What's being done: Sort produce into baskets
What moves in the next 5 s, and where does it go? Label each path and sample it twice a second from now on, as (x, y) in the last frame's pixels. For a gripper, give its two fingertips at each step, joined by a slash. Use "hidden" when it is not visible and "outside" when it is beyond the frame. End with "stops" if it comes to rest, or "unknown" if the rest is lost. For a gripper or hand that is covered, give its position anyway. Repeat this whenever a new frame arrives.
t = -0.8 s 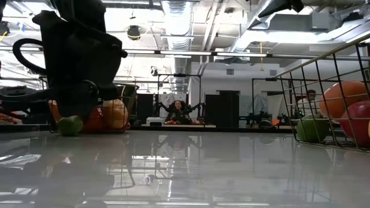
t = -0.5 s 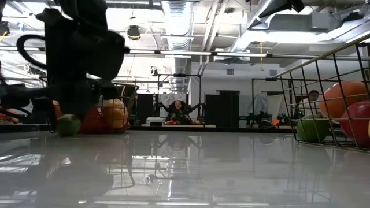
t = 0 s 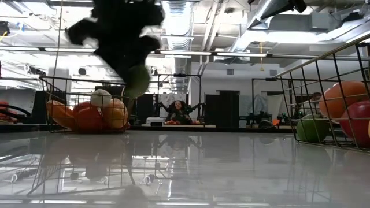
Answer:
green mango: (137, 81) (226, 17) (305, 8) (327, 44) (335, 87) (344, 131) stops
robot's left gripper: (136, 92)/(125, 94) (231, 16)/(236, 2) (301, 9)/outside (331, 43)/outside (299, 18)/outside (222, 9)/outside (172, 34)/(173, 25) (146, 33)/(146, 33) (124, 37)/(124, 37) (112, 36)/(112, 36) (104, 50)/(104, 50)
robot's right gripper: (248, 3)/(261, 19) (249, 6)/(263, 22) outside/(261, 3) outside/(266, 2) outside/(271, 12) outside/(279, 16) (277, 15)/(277, 41) (295, 7)/(291, 32) (298, 0)/(293, 26) outside/(300, 6) (297, 5)/(293, 31)

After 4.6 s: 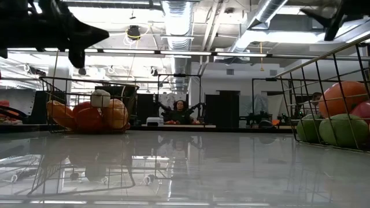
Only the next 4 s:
robot's left gripper: (110, 35)/(110, 35) (103, 52)/(103, 52) (99, 51)/(99, 51) (100, 53)/(100, 53) (99, 62)/(99, 62) stops
robot's right gripper: outside/(299, 9) (297, 8)/(293, 34) (294, 32)/(295, 55) (286, 41)/(286, 64) (284, 49)/(284, 72) stops

